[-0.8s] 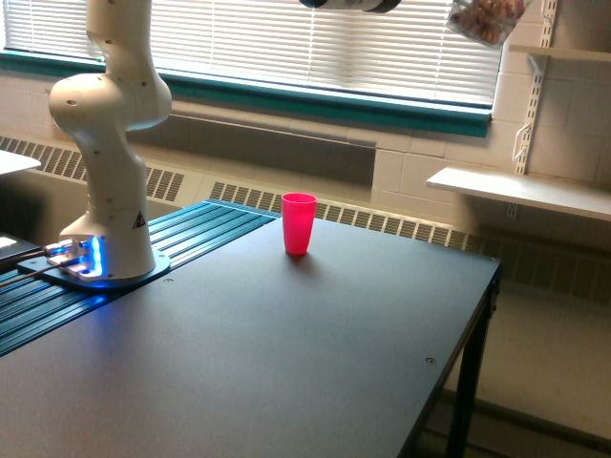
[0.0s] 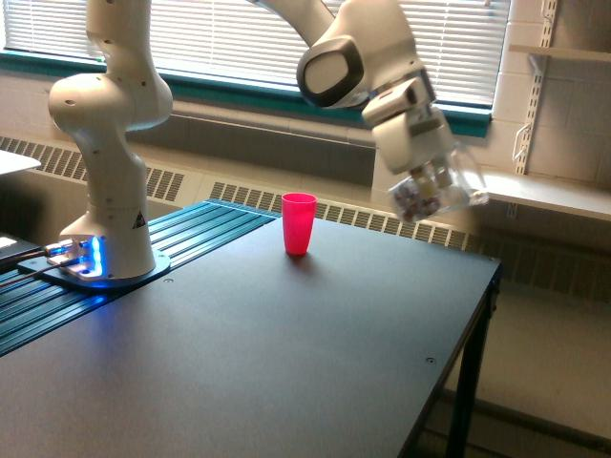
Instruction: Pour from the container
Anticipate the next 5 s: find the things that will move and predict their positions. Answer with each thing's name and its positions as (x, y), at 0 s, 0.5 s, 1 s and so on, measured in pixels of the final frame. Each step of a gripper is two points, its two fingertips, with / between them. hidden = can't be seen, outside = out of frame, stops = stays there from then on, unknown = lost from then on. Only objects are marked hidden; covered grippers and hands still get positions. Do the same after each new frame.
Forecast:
clear plastic cup of small pieces: (438, 187) (397, 172) (368, 164) (343, 158) (322, 151) (303, 147) (288, 150) (278, 157) (272, 164) (272, 169) (274, 170)
gripper: (440, 189)/(442, 188) (394, 178)/(396, 177) (364, 171)/(366, 170) (342, 160)/(344, 159) (319, 156)/(321, 154) (302, 148)/(304, 147) (287, 152)/(289, 151) (279, 159)/(281, 158) (271, 164)/(273, 163) (270, 171)/(272, 170) (274, 169)/(276, 168)

